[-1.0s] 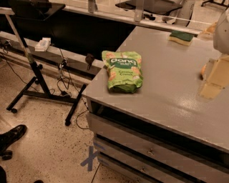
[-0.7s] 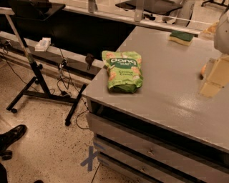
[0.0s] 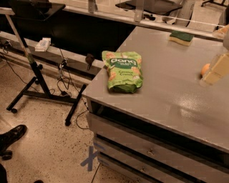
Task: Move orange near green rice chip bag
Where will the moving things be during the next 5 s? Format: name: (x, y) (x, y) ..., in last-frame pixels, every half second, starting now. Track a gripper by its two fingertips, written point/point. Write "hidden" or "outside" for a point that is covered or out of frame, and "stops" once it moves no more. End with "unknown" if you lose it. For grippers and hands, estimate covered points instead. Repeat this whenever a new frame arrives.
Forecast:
orange: (209, 71) (209, 71) (209, 71) (209, 71) (211, 69) (209, 67) (196, 70) (172, 78) (154, 81) (145, 82) (141, 81)
robot gripper: (203, 84)/(214, 34) (203, 83)/(217, 45) (204, 81)/(221, 55) (204, 79)/(219, 64) (205, 75)/(215, 64) (203, 73)/(211, 64) (191, 76)/(199, 66) (169, 85)/(175, 73) (151, 89)/(157, 76) (142, 89)/(148, 76) (138, 89)/(142, 74)

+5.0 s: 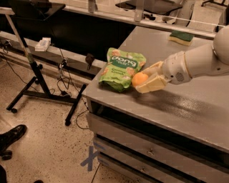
orange: (141, 81) (141, 78) (147, 85) (151, 92) (143, 94) (138, 96) (141, 97) (142, 101) (145, 103) stops
robot gripper: (138, 89)/(142, 74) (138, 87)/(143, 70) (140, 95)/(147, 65) (143, 103)/(151, 61) (145, 103)/(154, 62) (147, 104)/(156, 63) (150, 105)/(159, 64) (153, 105)/(163, 64) (154, 105)/(165, 64) (157, 104)/(168, 64) (162, 102)/(174, 62)

